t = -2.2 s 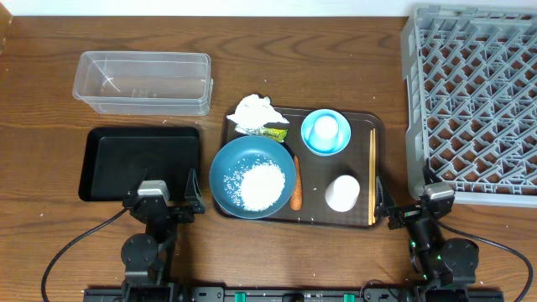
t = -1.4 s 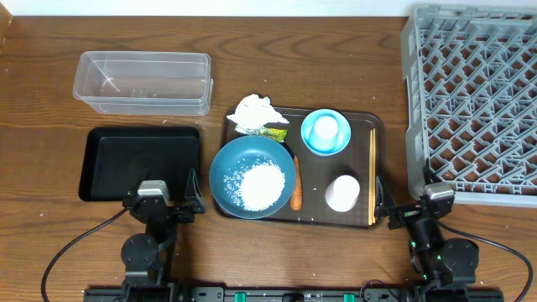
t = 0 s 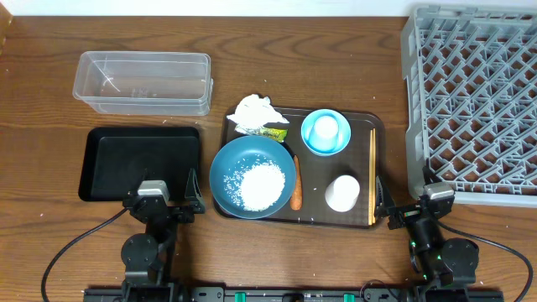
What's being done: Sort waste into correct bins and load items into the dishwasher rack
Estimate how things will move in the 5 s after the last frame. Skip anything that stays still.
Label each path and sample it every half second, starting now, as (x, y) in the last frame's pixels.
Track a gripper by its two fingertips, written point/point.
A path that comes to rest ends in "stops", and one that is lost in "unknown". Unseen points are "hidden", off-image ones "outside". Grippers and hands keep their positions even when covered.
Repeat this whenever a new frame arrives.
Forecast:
robot's left gripper: (149, 173)/(192, 171) (149, 173)/(192, 171) (149, 173)/(192, 171) (149, 173)/(192, 171) (149, 173)/(192, 171) (150, 173)/(192, 171) (213, 184)/(234, 192) (238, 205)/(250, 218) (227, 209)/(245, 215) (191, 194)/(229, 191) (220, 197)/(264, 209)

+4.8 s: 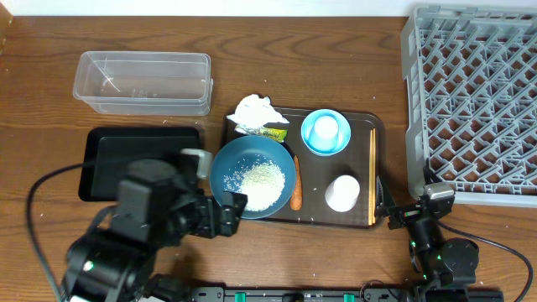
dark blue plate: (253, 177) (253, 177) (253, 177) (253, 177) (253, 177) (253, 176) (248, 175) (244, 175) (238, 170) (220, 156) (191, 141)
pile of white rice: (261, 185) (261, 185) (261, 185) (261, 185) (261, 185) (261, 185) (254, 181) (254, 179) (246, 174) (223, 161) (195, 150)
robot's left gripper: (206, 194)/(247, 200) (253, 193)/(294, 212) (261, 188)/(298, 206) (264, 191)/(293, 206) (268, 192)/(291, 204) (277, 194)/(287, 199) (282, 197)/(283, 197) (284, 191)/(285, 192) (280, 188)/(281, 189) (261, 174)/(262, 175) (226, 135)/(227, 135)

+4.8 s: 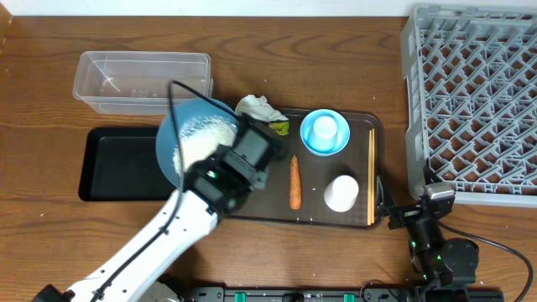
dark blue plate: (201, 144) (175, 137) (163, 140) (155, 139) (148, 137) (143, 134) (140, 132) (143, 139) (154, 152) (171, 164) (198, 172)
pile of white rice: (204, 146) (182, 155) (165, 164) (159, 169) (156, 174) stops
robot's left gripper: (241, 151)/(242, 151) (210, 126)/(211, 126) (185, 124)/(186, 124) (161, 118)/(161, 117) (137, 119)/(137, 118) (131, 116)/(130, 115) (124, 115)/(124, 115) (128, 121)/(128, 121) (145, 130)/(145, 129) (177, 146)/(178, 145) (233, 183)/(234, 183)

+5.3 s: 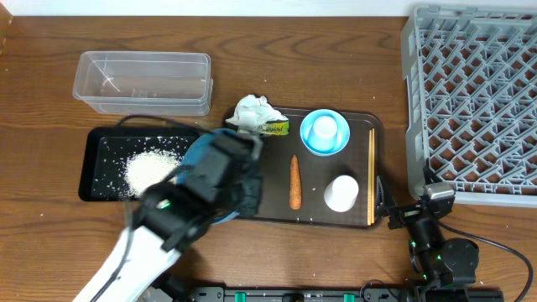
dark blue plate: (220, 176) (244, 173) (250, 172) stops
robot's left gripper: (255, 182)/(257, 182) (284, 175)/(285, 175) (284, 179)/(290, 180) (280, 180)/(299, 183) (164, 186)/(207, 173) (146, 198)/(187, 174) stops
robot's right gripper: (379, 176)/(422, 168) (379, 176)/(422, 168) (379, 176)/(422, 168) (379, 176)/(422, 168) (379, 176)/(422, 168) (379, 176)/(422, 168) (374, 177)/(408, 167) (347, 217)/(350, 202) (354, 209)/(377, 208) (353, 190)/(394, 190) (327, 177)/(369, 174)

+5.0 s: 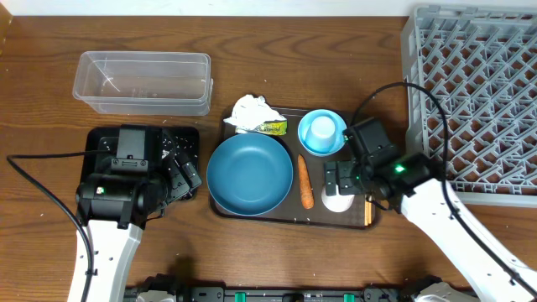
pinkish white cup: (338, 194) (338, 194) (341, 194) (341, 194) (400, 158) (459, 122) (511, 117) (517, 143) hidden hidden (509, 150)
robot's right gripper: (327, 177)/(369, 174) (324, 184)/(363, 183) (328, 187)/(360, 187) (327, 194)/(360, 195) (335, 192)/(360, 194) (399, 123)/(431, 132) (522, 103)/outside (521, 110)/outside (448, 86)/(484, 103) (330, 105)/(370, 103) (308, 121)/(345, 117)

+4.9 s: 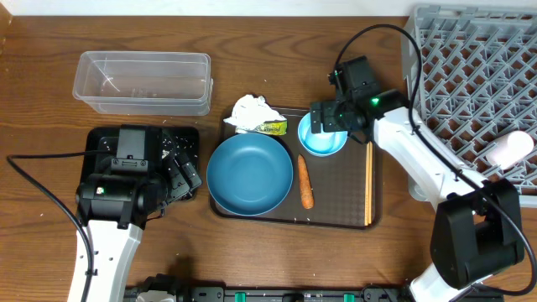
light blue cup: (322, 131) (322, 131) (324, 131) (396, 84) (306, 33) (268, 38) (271, 59) (278, 74) (285, 88) (287, 95) (284, 96)
robot's right gripper: (311, 119)/(349, 116) (307, 128)/(341, 125) (314, 128)/(337, 126) (414, 57)/(445, 66) outside (426, 67)/(457, 79) (320, 113)/(357, 111) (287, 85)/(325, 81) (272, 59)/(308, 53) (269, 73)/(305, 69) (261, 90)/(297, 90)

